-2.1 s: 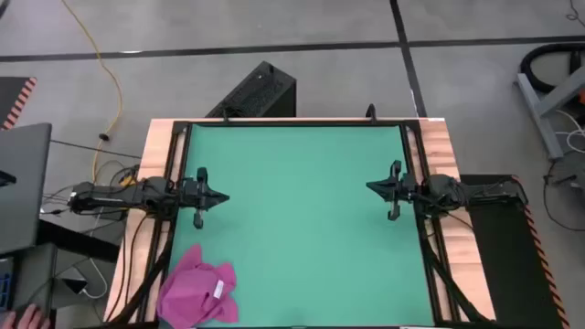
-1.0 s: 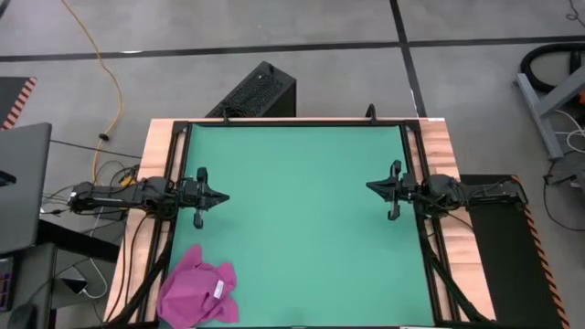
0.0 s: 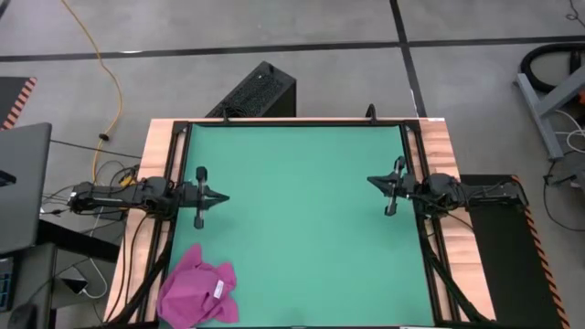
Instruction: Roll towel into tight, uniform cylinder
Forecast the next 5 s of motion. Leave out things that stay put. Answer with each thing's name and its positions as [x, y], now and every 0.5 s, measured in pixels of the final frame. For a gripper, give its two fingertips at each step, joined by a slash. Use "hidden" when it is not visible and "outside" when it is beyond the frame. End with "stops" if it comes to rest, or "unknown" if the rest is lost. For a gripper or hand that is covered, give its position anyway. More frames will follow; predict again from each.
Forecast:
magenta towel: [196, 291] [196, 291] [196, 291] [196, 291] [196, 291] [196, 291] [197, 290] [209, 278] [255, 246] [301, 213] [308, 196]
robot's left gripper: [229, 198]/[229, 198] [226, 201]/[226, 201] [214, 191]/[210, 198] [232, 225]/[231, 232] [230, 253]/[227, 260] [229, 262]/[227, 269] [224, 264]/[223, 269] [238, 244]/[238, 244] [284, 199]/[284, 199] [302, 163]/[302, 163] [309, 120]/[309, 120]
robot's right gripper: [366, 179]/[367, 177] [367, 176]/[367, 174] [368, 176]/[368, 174] [366, 177]/[367, 176] [366, 178]/[366, 176] [366, 178]/[366, 177] [366, 178]/[366, 177] [367, 176]/[367, 175] [370, 178]/[370, 177] [370, 191]/[369, 184] [359, 195]/[359, 187]

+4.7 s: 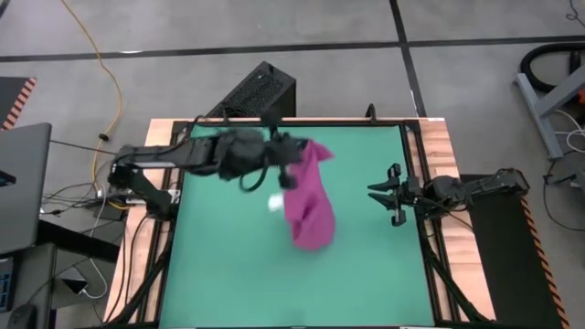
magenta towel: [309, 195] [308, 197] [307, 200] [306, 203] [306, 203] [306, 203] [306, 203] [307, 202] [312, 204] stops
robot's left gripper: [307, 135]/[307, 135] [308, 159]/[308, 159] [306, 172]/[306, 172] [305, 172]/[305, 172] [305, 172]/[305, 172] [305, 172]/[305, 172] [305, 172]/[305, 172] [296, 176]/[296, 177] [285, 202]/[283, 208] [293, 195]/[293, 201] [301, 175]/[300, 181]
robot's right gripper: [367, 193]/[367, 186] [351, 192]/[352, 184] [317, 198]/[318, 190] [312, 191]/[315, 183] [317, 191]/[320, 184] [320, 191]/[324, 184] [314, 190]/[318, 183] [328, 174]/[329, 174] [346, 191]/[346, 191] [347, 227]/[347, 226] [346, 243]/[346, 243]

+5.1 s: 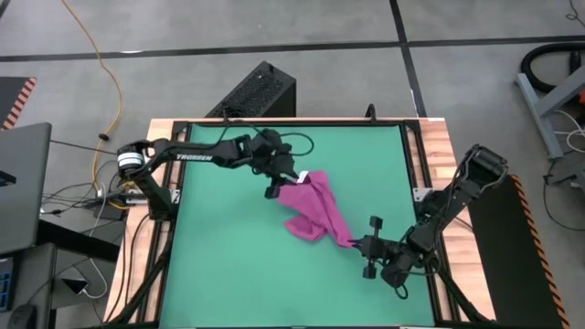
magenta towel: [314, 207] [314, 207] [312, 207] [311, 207] [310, 207] [310, 207] [311, 207] [309, 202] [298, 180] [285, 158] [283, 172]
robot's left gripper: [299, 178]/[298, 183] [295, 185]/[295, 190] [294, 198]/[294, 198] [288, 184]/[288, 184] [288, 179]/[288, 185] [292, 171]/[291, 182] [302, 184]/[299, 195] [300, 186]/[300, 186] [279, 144]/[279, 144] [245, 159]/[245, 159] [245, 218]/[245, 219]
robot's right gripper: [348, 243]/[348, 243] [347, 242]/[347, 242] [347, 240]/[347, 240] [344, 231]/[344, 231] [344, 234]/[344, 233] [342, 228]/[342, 228] [341, 227]/[341, 227] [341, 227]/[341, 227] [341, 206]/[341, 206] [340, 194]/[341, 194] [336, 210]/[336, 210]

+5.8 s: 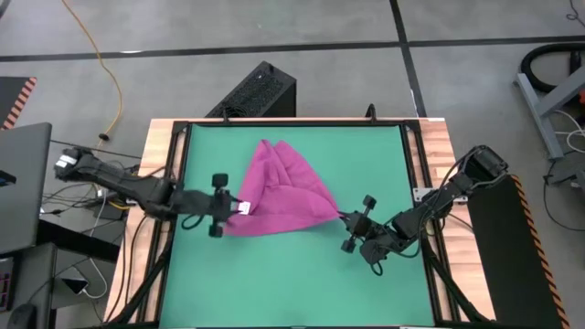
magenta towel: [281, 195] [281, 195] [281, 195] [281, 195] [281, 194] [281, 188] [281, 182] [281, 168] [280, 143] [278, 122] [270, 117]
robot's left gripper: [244, 203]/[243, 210] [230, 206]/[232, 212] [231, 212]/[234, 217] [233, 218]/[235, 222] [237, 226]/[238, 230] [237, 220]/[238, 222] [243, 209]/[243, 209] [225, 154]/[225, 154] [206, 120]/[206, 120] [199, 85]/[199, 85] [201, 76]/[201, 76]
robot's right gripper: [336, 213]/[336, 212] [335, 214]/[336, 214] [335, 214]/[336, 214] [335, 214]/[336, 214] [335, 214]/[336, 214] [335, 214]/[336, 214] [336, 200]/[336, 200] [332, 155]/[333, 155] [336, 113]/[336, 113] [347, 74]/[348, 74] [345, 75]/[346, 75]

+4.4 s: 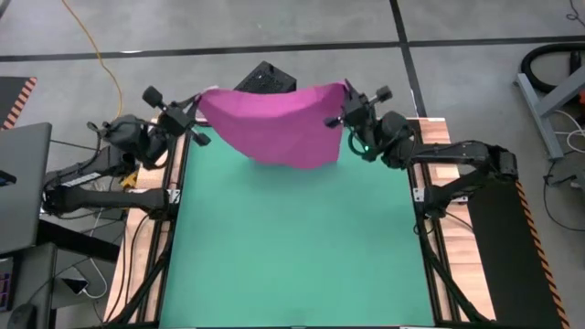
magenta towel: [280, 123] [272, 118] [268, 141] [281, 184] [281, 201] stops
robot's left gripper: [198, 91]/[198, 91] [200, 70]/[200, 70] [204, 130]/[204, 130] [216, 186]/[216, 186] [222, 177]/[222, 177] [225, 180]/[225, 180] [228, 179]/[228, 179] [225, 173]/[225, 173] [226, 174]/[229, 179] [247, 197]/[248, 203] [240, 220]/[240, 220]
robot's right gripper: [347, 80]/[347, 80] [353, 67]/[353, 67] [331, 145]/[331, 145] [340, 201]/[340, 200] [346, 190]/[346, 190] [341, 197]/[341, 196] [339, 196]/[340, 195] [337, 193]/[339, 192] [335, 195]/[340, 190] [320, 200]/[325, 193] [320, 218]/[322, 212]

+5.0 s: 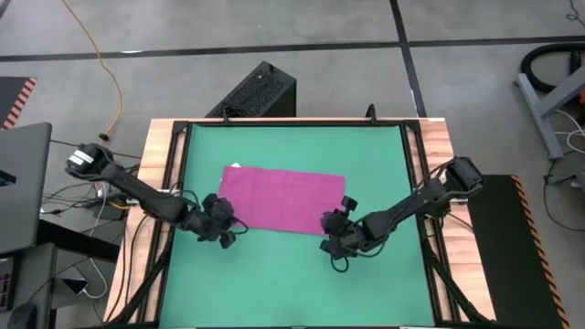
magenta towel: [280, 200] [280, 200] [282, 209] [282, 209] [282, 209] [282, 210] [282, 214] [279, 221] stops
robot's left gripper: [240, 220]/[240, 220] [234, 217]/[234, 217] [235, 198]/[235, 198] [248, 193]/[248, 194] [254, 203]/[254, 203] [254, 206]/[254, 206] [252, 202]/[252, 202] [256, 201]/[256, 201] [259, 214]/[259, 214] [256, 227]/[256, 230] [250, 231]/[250, 234]
robot's right gripper: [320, 218]/[322, 212] [319, 227]/[320, 224] [306, 257]/[306, 254] [285, 219]/[285, 215] [289, 179]/[289, 179] [292, 184]/[292, 184] [296, 203]/[296, 203] [298, 210]/[298, 209] [288, 197]/[288, 197] [288, 198]/[288, 197] [295, 192]/[295, 192]

